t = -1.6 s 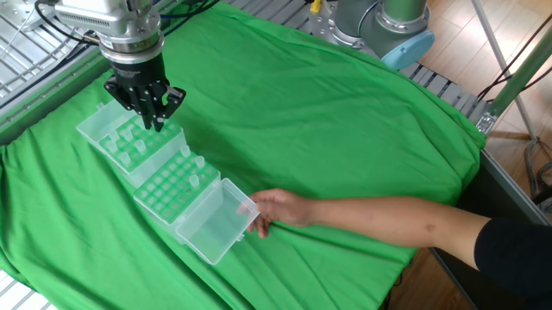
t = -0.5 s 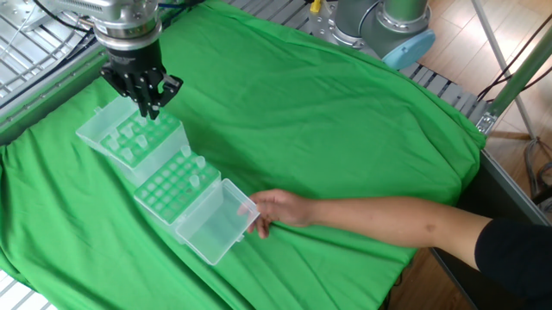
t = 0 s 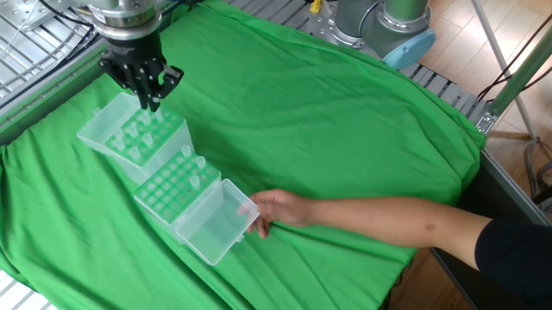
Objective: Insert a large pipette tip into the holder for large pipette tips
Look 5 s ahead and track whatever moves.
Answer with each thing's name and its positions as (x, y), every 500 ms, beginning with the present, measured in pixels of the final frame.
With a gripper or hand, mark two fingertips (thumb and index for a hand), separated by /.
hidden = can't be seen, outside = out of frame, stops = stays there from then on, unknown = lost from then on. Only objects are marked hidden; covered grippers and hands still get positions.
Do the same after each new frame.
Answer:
clear tip box with green rack: (195, 205) (195, 205) (195, 205) (198, 203) (206, 196) (214, 187) (223, 178) stops
large translucent pipette tip: (159, 120) (156, 107) (153, 96) (151, 90) (154, 87) (163, 95) (172, 102) (185, 119) (187, 125) (191, 127) (193, 129)
large translucent pipette tip: (151, 146) (156, 141) (160, 139) (163, 141) (168, 145) stops
human hand: (250, 199)/(238, 212) (250, 199)/(238, 212) (250, 199)/(238, 212) (253, 196)/(242, 210) (262, 186)/(249, 201) (271, 173)/(256, 190) (280, 160)/(263, 179) (277, 166)/(263, 181) (275, 172)/(257, 180) stops
gripper: (157, 108)/(148, 106) (154, 95)/(145, 93) (148, 81)/(139, 79) (145, 74)/(136, 71) (144, 65)/(136, 63) (146, 66)/(139, 64) (163, 83)/(155, 80) (175, 97)/(168, 95) (178, 104)/(171, 102) (182, 107)/(176, 104) (187, 108)/(180, 106)

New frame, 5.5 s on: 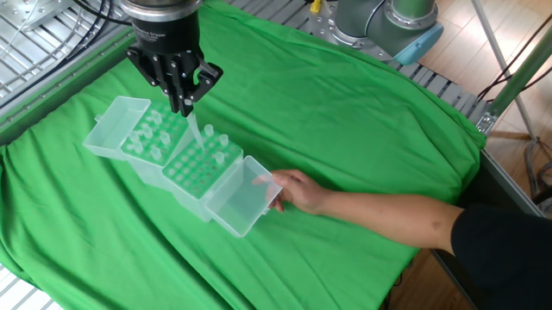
clear tip box with green rack: (145, 139) (145, 139) (145, 139) (145, 139) (145, 139) (146, 139) (147, 139) (150, 135) (152, 132) stops
large translucent pipette tip: (194, 131) (194, 135) (200, 146) (205, 157) stops
large translucent pipette tip: (160, 124) (160, 124) (160, 124) (160, 124) (160, 124) (161, 124) (163, 125) (167, 123) (169, 120) stops
human hand: (273, 177)/(253, 183) (273, 177)/(253, 183) (273, 178)/(252, 183) (273, 178)/(252, 183) (258, 155)/(250, 150) (221, 133)/(216, 121) (171, 110)/(160, 95) (179, 109)/(163, 96) (179, 104)/(169, 92) (184, 100)/(175, 93) (263, 159)/(257, 162)
gripper: (187, 110)/(181, 108) (186, 112)/(180, 110) (188, 120)/(177, 116) (201, 126)/(182, 120) (195, 126)/(178, 121) (170, 118)/(152, 114) (150, 114)/(133, 110) (149, 122)/(132, 118) (157, 121)/(140, 116) (164, 115)/(148, 111) (170, 112)/(154, 108)

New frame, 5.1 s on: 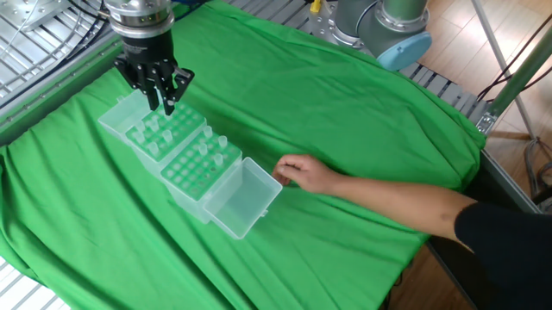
large translucent pipette tip: (170, 120) (170, 120) (170, 120) (170, 120) (169, 121) (169, 121) (171, 119) (169, 114) (167, 105) (162, 86) (161, 85)
human hand: (279, 171)/(273, 176) (280, 171)/(275, 177) (280, 171)/(275, 177) (279, 173)/(275, 176) (277, 175)/(274, 174) (267, 167)/(263, 161) (227, 126)/(213, 112) (210, 122)/(191, 114) (210, 122)/(191, 114) (210, 122)/(190, 114) (230, 136)/(215, 126)
gripper: (172, 113)/(157, 108) (175, 116)/(160, 112) (176, 120)/(161, 116) (174, 121)/(162, 117) (172, 119)/(163, 117) (171, 118)/(164, 115) (171, 112)/(164, 110) (168, 104)/(162, 101) (161, 86)/(154, 84) (152, 63)/(146, 61) (152, 53)/(145, 51)

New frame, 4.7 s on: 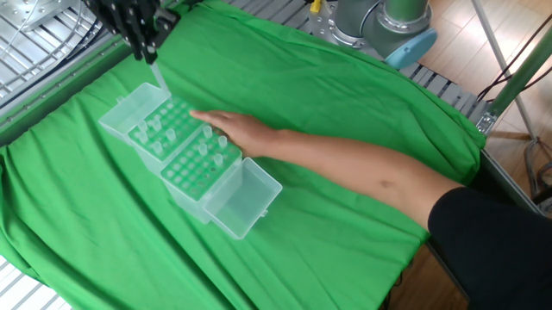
large translucent pipette tip: (160, 78) (162, 89) (166, 109) (170, 135) (173, 136) (176, 138) (179, 135) (181, 136) (182, 141) (186, 152) (191, 161)
human hand: (210, 121)/(190, 114) (242, 145)/(231, 134) (263, 165)/(252, 159) (277, 183)/(260, 187) stops
gripper: (151, 58)/(144, 56) (153, 57)/(146, 54) (160, 90)/(153, 88) (166, 116)/(160, 114) (168, 121)/(161, 119) (171, 118)/(166, 116) (176, 115)/(170, 113) (179, 114)/(173, 113) (179, 119)/(173, 117) (183, 130)/(170, 126) (192, 140)/(172, 135)

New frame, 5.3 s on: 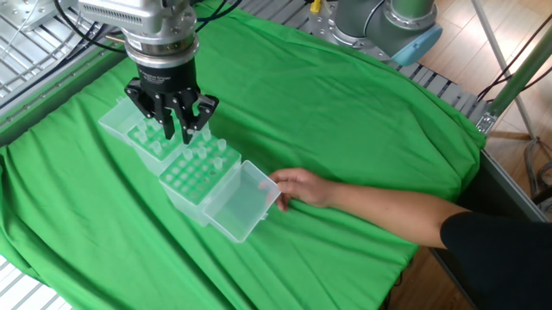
clear tip box with green rack: (216, 189) (216, 189) (216, 189) (216, 189) (216, 189) (216, 189) (216, 189) (216, 189) (216, 189) (219, 184) (224, 177)
large translucent pipette tip: (204, 160) (204, 160) (204, 160) (204, 160) (204, 160) (204, 160) (204, 160) (204, 160) (204, 160) (207, 155) (211, 149)
large translucent pipette tip: (191, 161) (191, 161) (191, 161) (191, 161) (191, 161) (191, 161) (191, 161) (191, 161) (191, 161) (194, 157) (198, 150)
human hand: (276, 184)/(258, 186) (276, 184)/(258, 186) (276, 184)/(258, 186) (276, 184)/(258, 186) (276, 184)/(258, 186) (276, 184)/(258, 186) (276, 184)/(258, 186) (276, 184)/(258, 186) (276, 184)/(258, 186) (279, 181)/(262, 183) (282, 175)/(267, 179)
gripper: (190, 139)/(172, 135) (184, 129)/(168, 125) (185, 124)/(168, 120) (187, 126)/(169, 122) (187, 130)/(170, 126) (186, 132)/(169, 128) (184, 133)/(169, 130) (184, 135)/(166, 132) (182, 139)/(164, 135) (179, 140)/(164, 137) (174, 138)/(167, 137)

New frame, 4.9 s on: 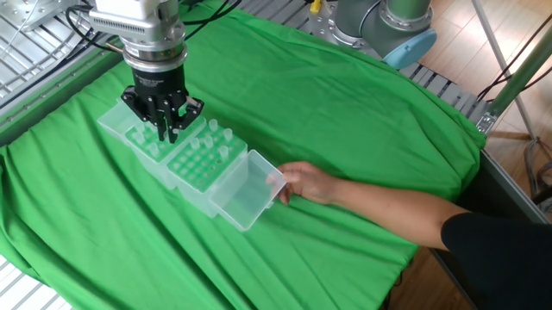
large translucent pipette tip: (172, 146) (170, 142) (169, 139) (168, 135) (169, 131) (165, 122) (167, 117) (173, 127) (186, 140) (196, 141) (200, 141)
gripper: (174, 138)/(167, 137) (171, 134)/(165, 133) (169, 129)/(164, 127) (169, 125)/(164, 123) (167, 115)/(162, 113) (161, 103)/(156, 101) (161, 96)/(157, 94) (172, 111)/(168, 110) (186, 124)/(182, 123) (193, 119)/(191, 118) (197, 120)/(194, 119)

